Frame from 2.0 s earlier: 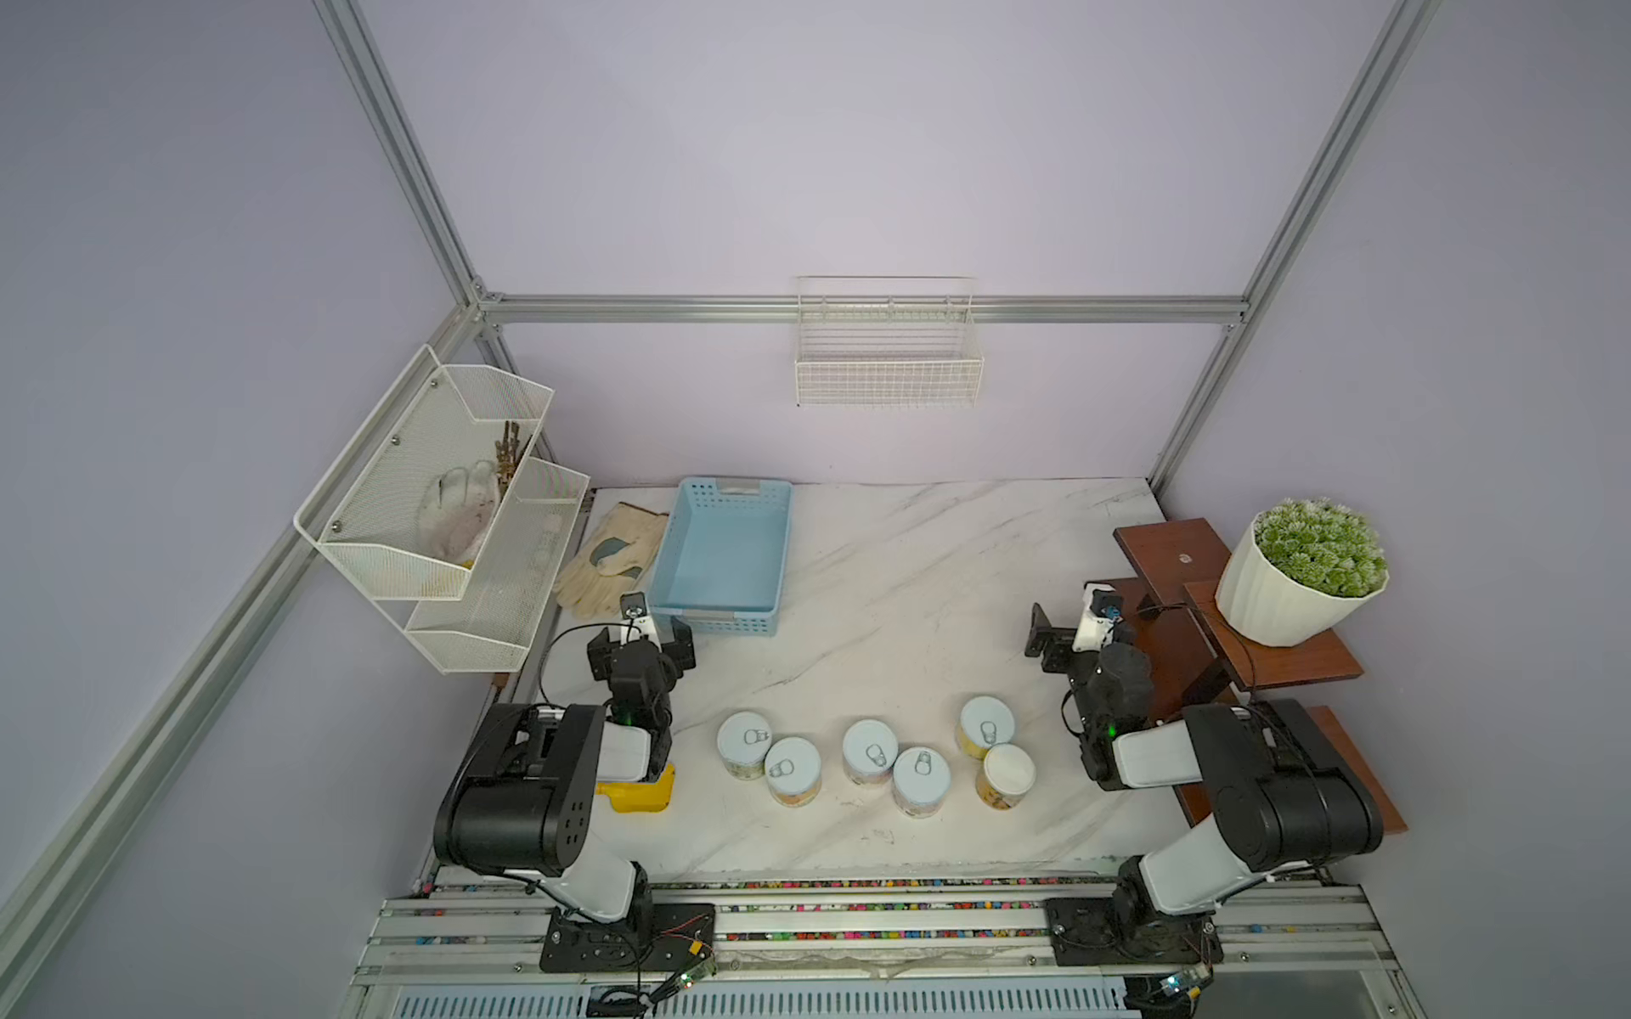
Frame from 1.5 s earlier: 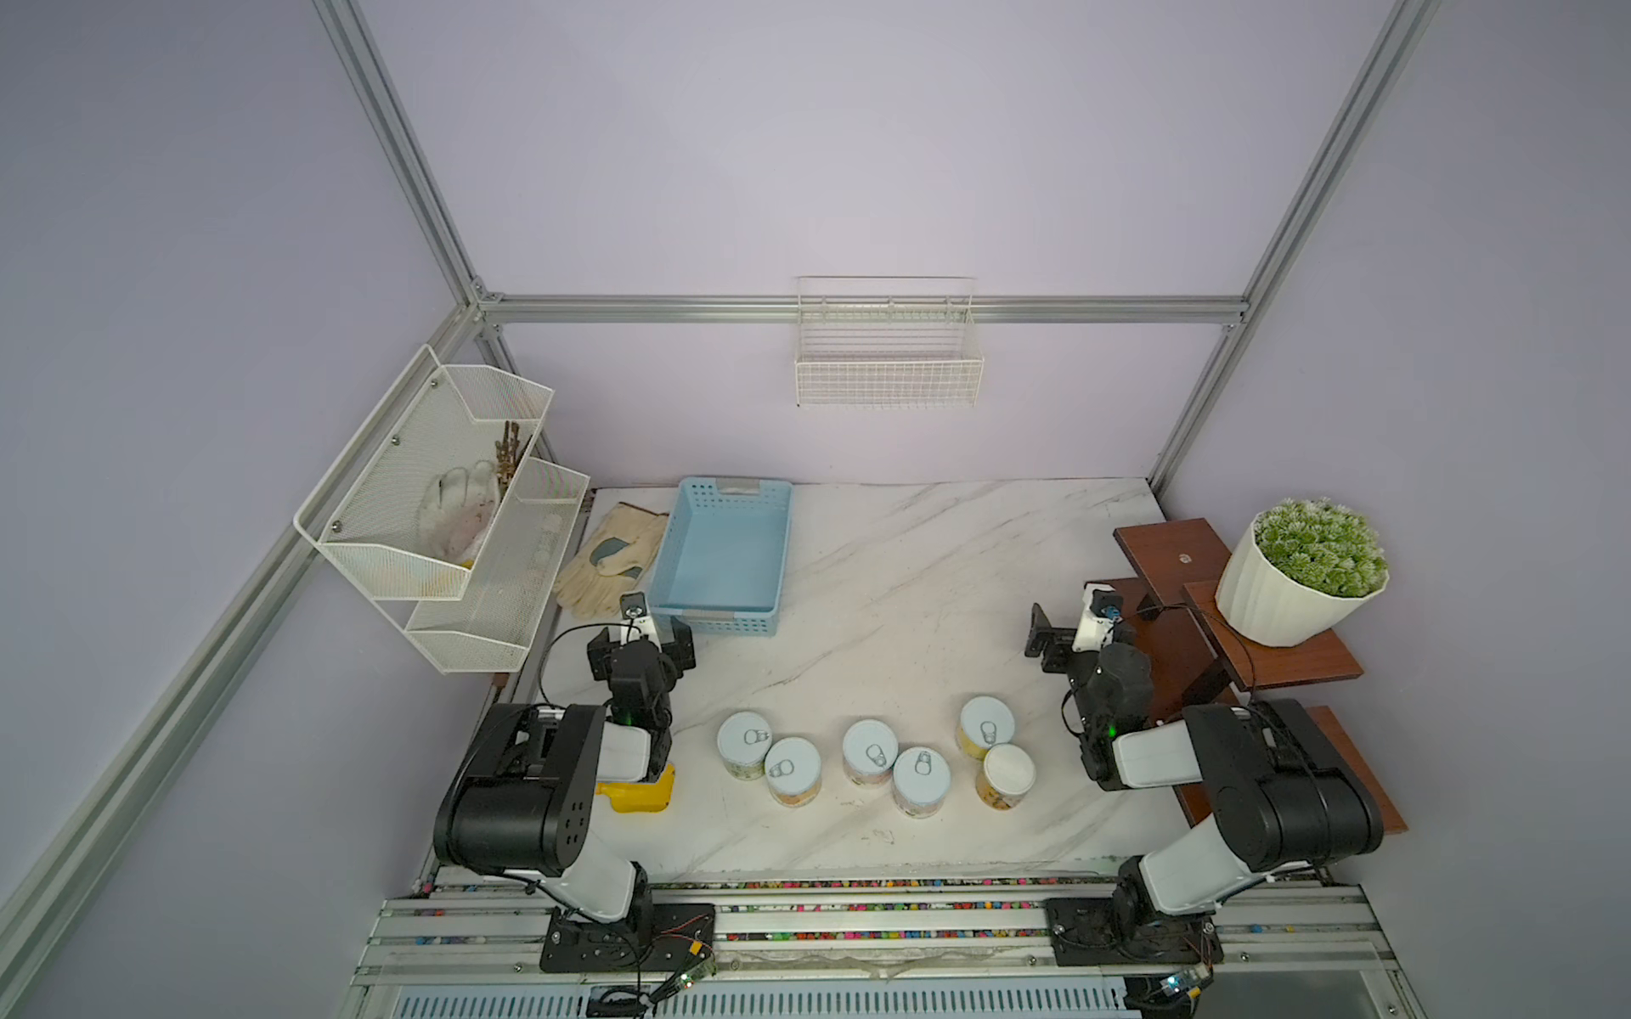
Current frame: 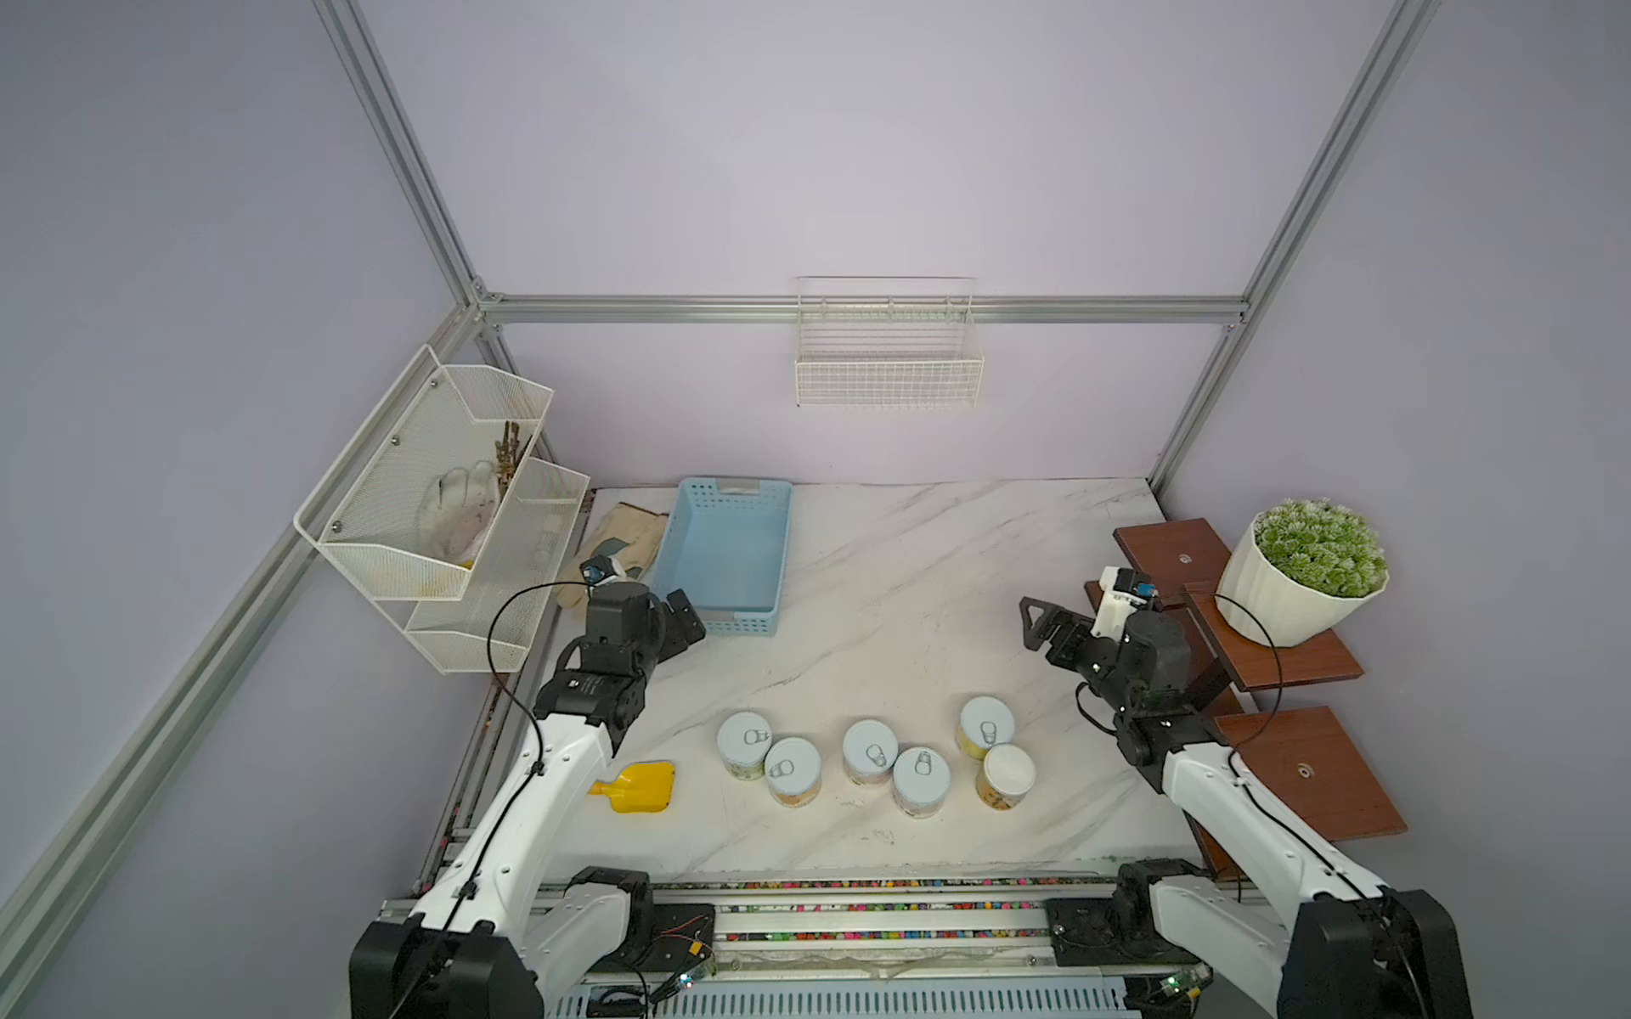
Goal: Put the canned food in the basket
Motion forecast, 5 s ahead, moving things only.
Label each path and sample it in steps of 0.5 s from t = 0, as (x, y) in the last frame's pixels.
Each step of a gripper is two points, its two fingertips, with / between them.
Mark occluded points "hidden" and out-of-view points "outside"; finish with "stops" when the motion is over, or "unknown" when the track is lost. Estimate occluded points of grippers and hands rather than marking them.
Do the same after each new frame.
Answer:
light blue plastic basket: (721, 555) (721, 555) (721, 555) (725, 557) (747, 574) (784, 597) (805, 606) (805, 605) (801, 604) (794, 618) (835, 638)
robot's left gripper: (625, 633)/(687, 603) (685, 602)/(747, 584) (730, 587)/(787, 571) (763, 602)/(816, 590) (814, 611)/(867, 607) (892, 616)/(943, 618) (875, 601)/(930, 606) (734, 600)/(797, 592) (709, 611)/(772, 600) (708, 613)/(771, 602) (695, 636)/(759, 622)
robot's right gripper: (1024, 601)/(1073, 618) (950, 643)/(1005, 639) (927, 674)/(988, 664) (925, 691)/(987, 682) (949, 695)/(1013, 693) (967, 693)/(1033, 699) (940, 689)/(1002, 695) (845, 658)/(906, 666) (819, 652)/(868, 659) (858, 646)/(886, 649) (924, 632)/(954, 636)

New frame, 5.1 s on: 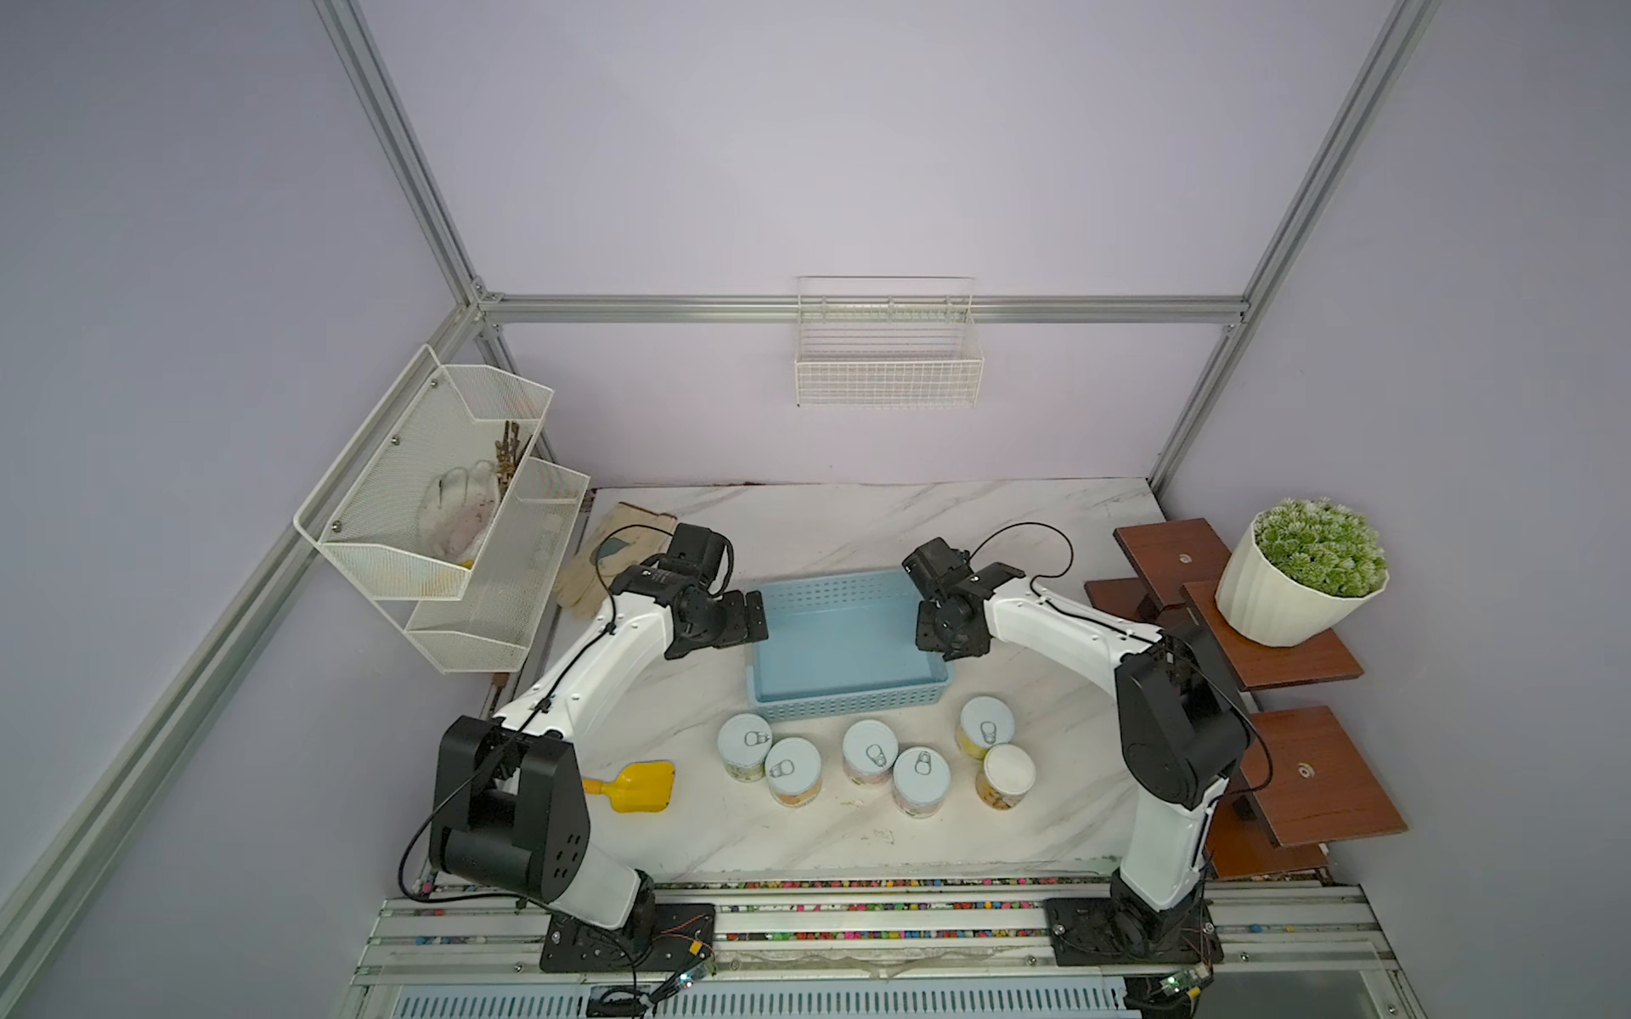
robot's left gripper: (700, 641)/(763, 627) (736, 659)/(786, 647) (773, 638)/(821, 630) (765, 635)/(824, 628) (751, 629)/(819, 634) (760, 666)/(825, 673) (751, 668)/(816, 672) (749, 666)/(813, 668) (749, 664)/(812, 665) (802, 669)/(851, 685) (807, 665)/(854, 684)
robot's right gripper: (931, 635)/(963, 639) (910, 644)/(947, 647) (924, 646)/(959, 649) (923, 645)/(983, 649) (948, 679)/(1015, 678) (951, 728)/(1018, 719) (954, 725)/(1016, 718) stops

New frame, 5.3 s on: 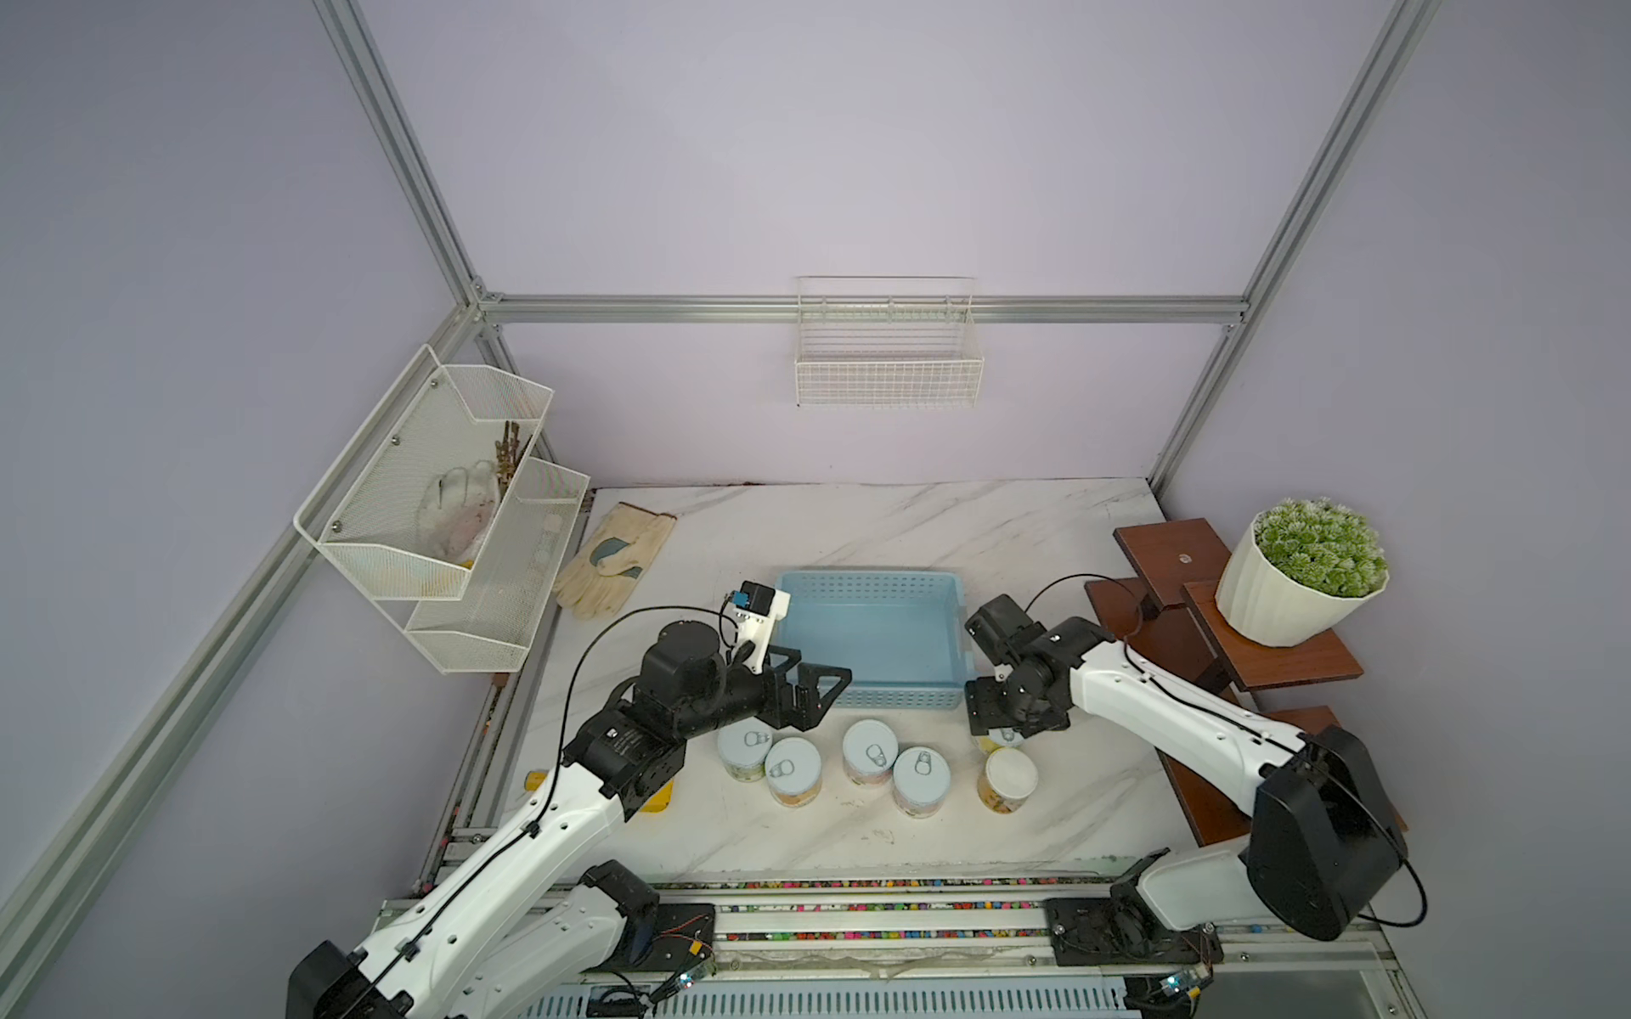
yellow pull-tab can: (996, 726) (971, 689) (945, 651) (920, 614) stops
robot's left gripper: (801, 655)/(849, 675) (809, 639)/(858, 664) (794, 614)/(843, 629) (801, 612)/(845, 628) (790, 619)/(838, 631) (784, 623)/(834, 633) (774, 633)/(827, 642) (803, 658)/(860, 683) (820, 684)/(879, 719) (825, 719)/(888, 752) (846, 729)/(913, 750)
robot's right gripper: (977, 720)/(1032, 717) (966, 651)/(1023, 649) (906, 600)/(959, 595) (897, 604)/(946, 597) (899, 611)/(947, 605) (895, 609)/(946, 603) (889, 602)/(948, 597) (928, 628)/(991, 623) (959, 687)/(1017, 679) (952, 698)/(1002, 695) (969, 726)/(1007, 721)

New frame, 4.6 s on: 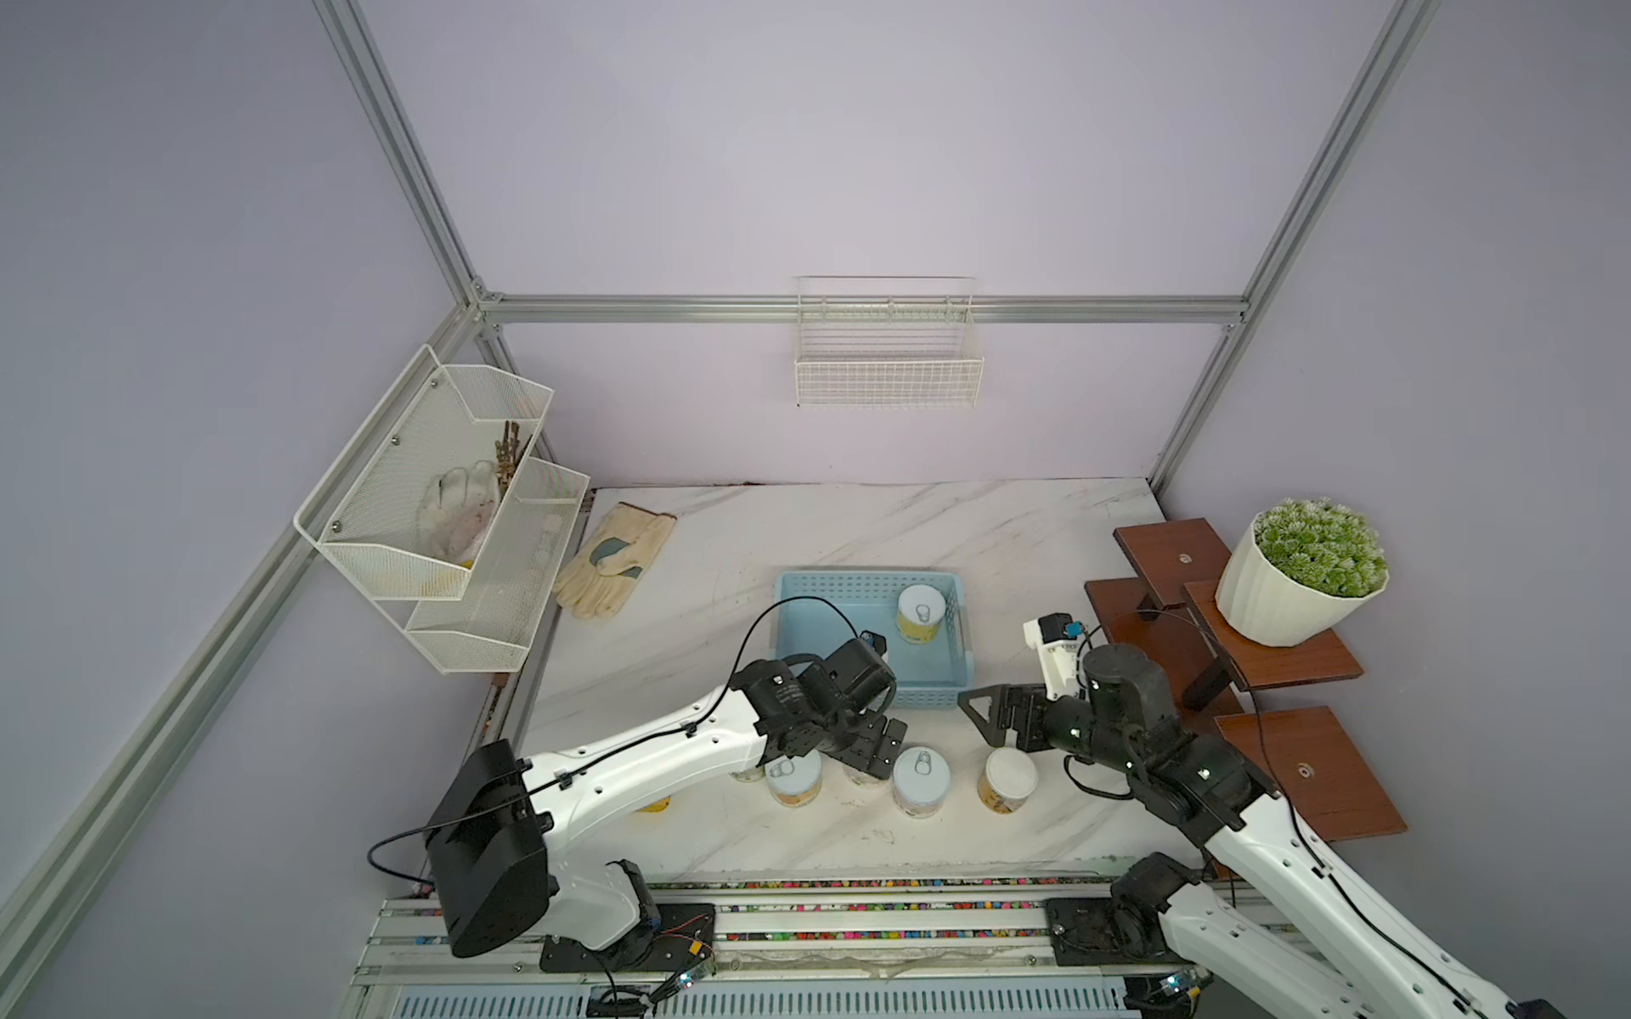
pink pull-tab can: (869, 752) (869, 752) (869, 752) (868, 752) (863, 754) (861, 754) (854, 739) hidden (861, 637) (869, 618) (867, 615)
robot's left gripper: (830, 719)/(895, 749) (844, 730)/(911, 750) (841, 727)/(909, 739) (837, 737)/(900, 746) (836, 748)/(894, 756) (839, 750)/(891, 756) (819, 733)/(874, 741) (836, 669)/(891, 684) (837, 624)/(887, 639) (848, 603)/(894, 618) (848, 600)/(892, 612)
robot's right gripper: (960, 698)/(1008, 695) (967, 731)/(1004, 724) (963, 740)/(997, 734) (963, 741)/(997, 734) (961, 742)/(996, 736) (959, 741)/(993, 735) (954, 738)/(983, 725) (946, 723)/(972, 705) (954, 679)/(994, 666) (961, 668)/(1008, 653) (961, 667)/(1010, 648)

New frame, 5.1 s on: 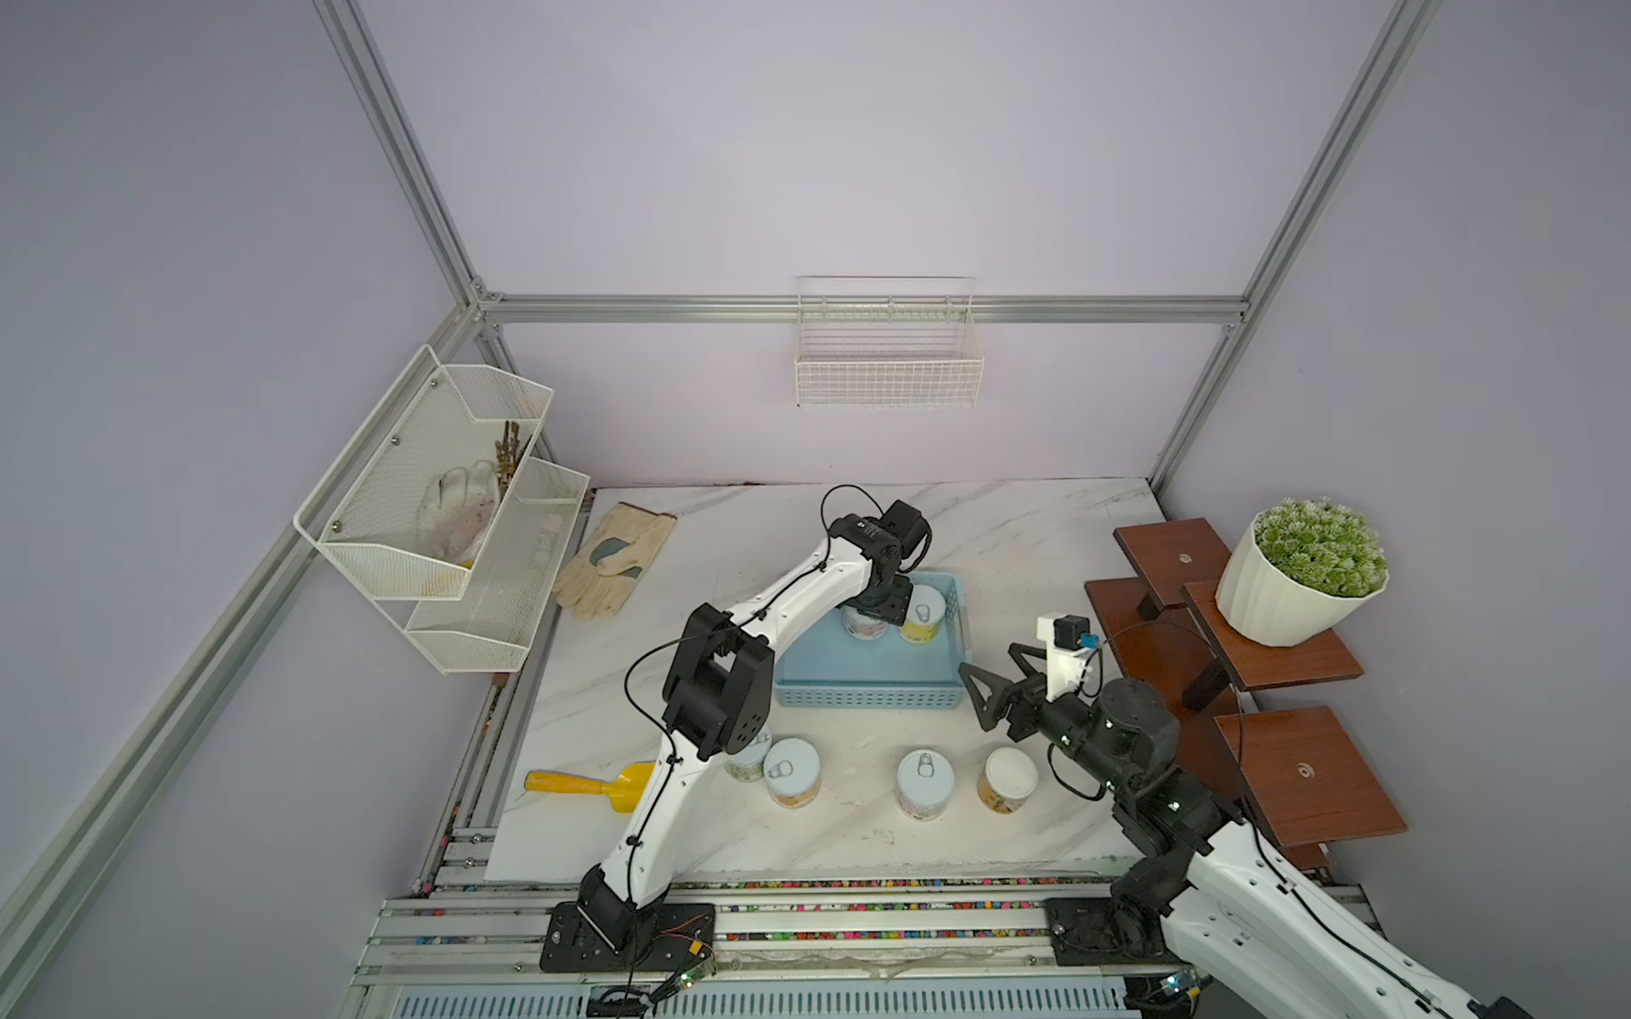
robot's left gripper: (849, 599)/(893, 611) (848, 599)/(894, 611) (841, 596)/(897, 609) (830, 573)/(893, 585) (810, 630)/(874, 645) (810, 673)/(865, 697) (826, 696)/(870, 724) (814, 696)/(859, 724) stops
robot's right gripper: (961, 667)/(1010, 649) (961, 669)/(1009, 650) (962, 671)/(1009, 652) (940, 687)/(982, 661) (899, 726)/(935, 688) (895, 759)/(938, 723) (893, 760)/(953, 736) (879, 757)/(943, 740) (891, 780)/(957, 759) (897, 791)/(958, 772) (900, 792)/(953, 776)

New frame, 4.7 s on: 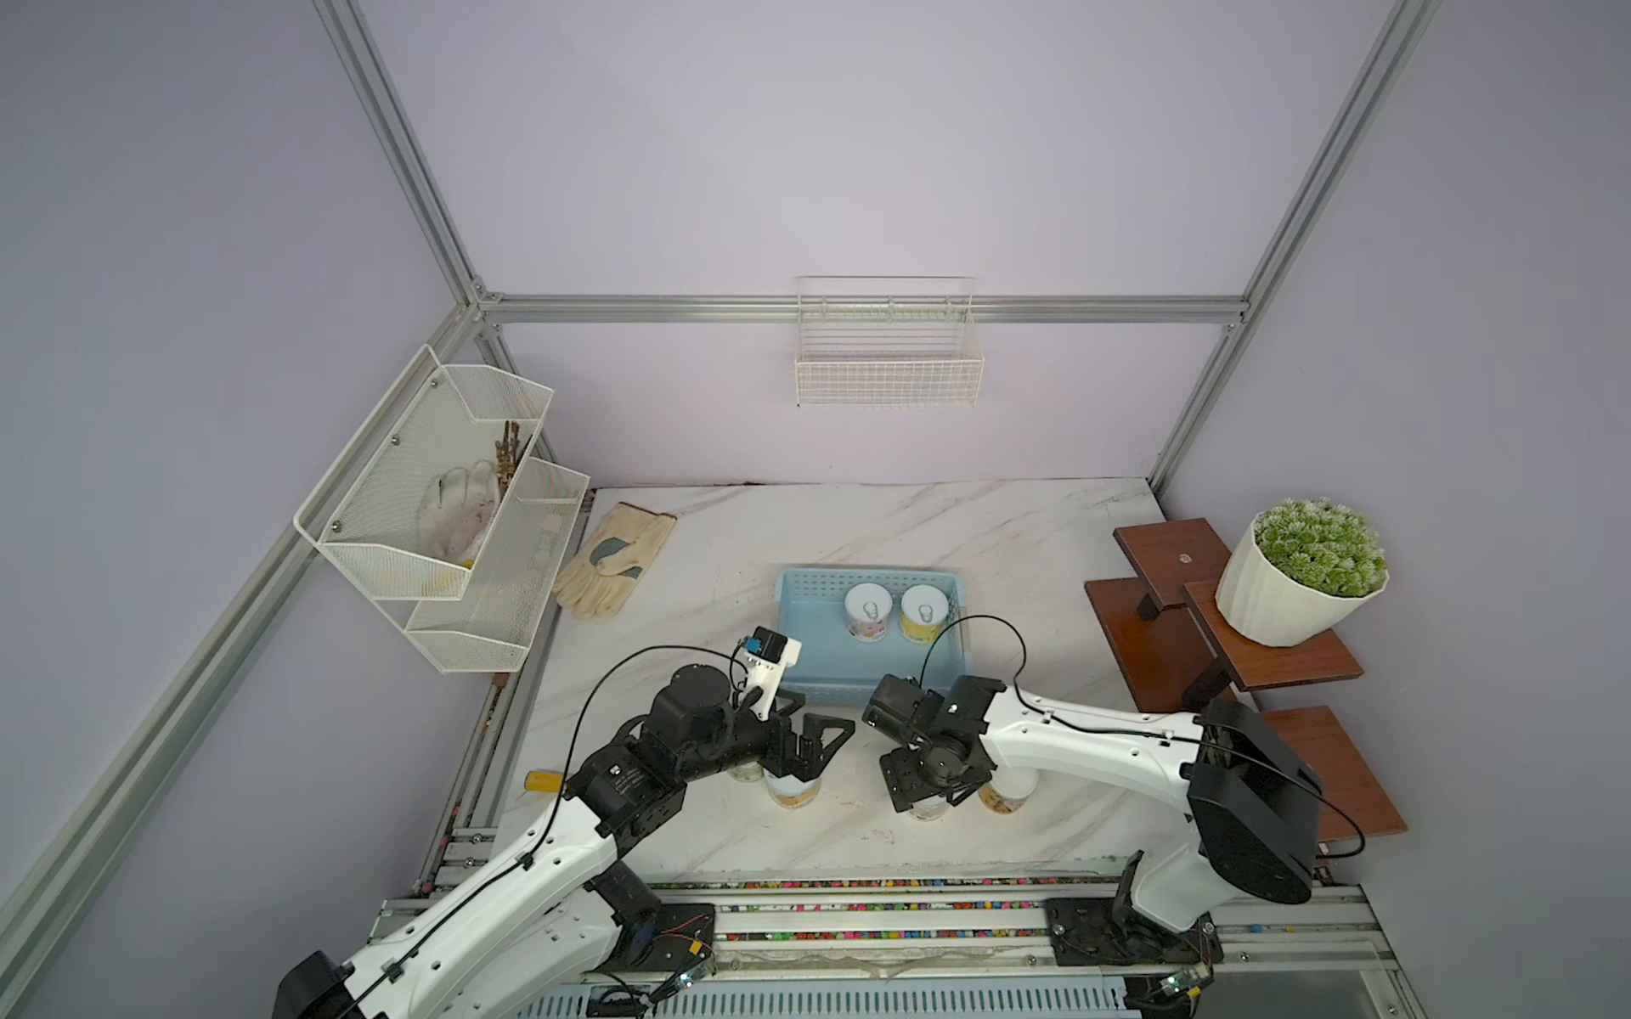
pink pull-tab can: (925, 782) (930, 782) (915, 711) (857, 651) (824, 616) (818, 610) stops
robot's left gripper: (805, 700)/(853, 727) (804, 699)/(852, 726) (776, 691)/(829, 712) (760, 700)/(816, 714) (745, 705)/(804, 718) (741, 710)/(800, 721) (743, 710)/(802, 722) (743, 711)/(802, 722) (744, 712)/(803, 723) (750, 695)/(811, 707) (768, 678)/(830, 693)
robot's right gripper: (898, 792)/(954, 774) (903, 791)/(956, 775) (883, 715)/(938, 702) (831, 640)/(884, 631) (798, 617)/(847, 605) (799, 622)/(841, 600) (795, 620)/(832, 593) (796, 612)/(833, 584) (796, 608)/(840, 576) (803, 594)/(853, 565) (883, 654)/(944, 631)

